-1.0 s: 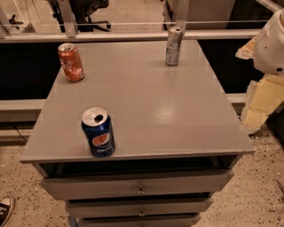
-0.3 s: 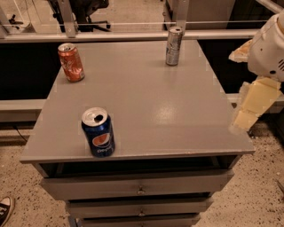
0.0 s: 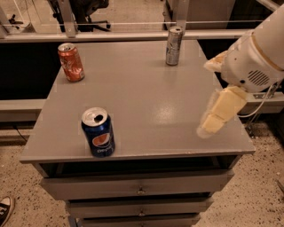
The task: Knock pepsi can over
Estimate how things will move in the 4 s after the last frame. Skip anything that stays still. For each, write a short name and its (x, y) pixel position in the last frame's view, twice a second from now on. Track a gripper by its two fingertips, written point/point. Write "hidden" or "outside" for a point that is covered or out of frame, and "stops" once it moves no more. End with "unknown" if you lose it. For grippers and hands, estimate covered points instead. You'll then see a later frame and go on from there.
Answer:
blue Pepsi can: (99, 132) (99, 132) (99, 132) (99, 132) (99, 132) (96, 127) (90, 113) (86, 102) (87, 101)
robot gripper: (202, 133)/(205, 66) (151, 141)/(162, 80) (118, 150)/(132, 91) (106, 156)/(121, 95) (99, 155)/(117, 95) (93, 141)/(115, 86) (85, 119)/(113, 74) (84, 103)/(116, 67) (95, 98)/(127, 68)

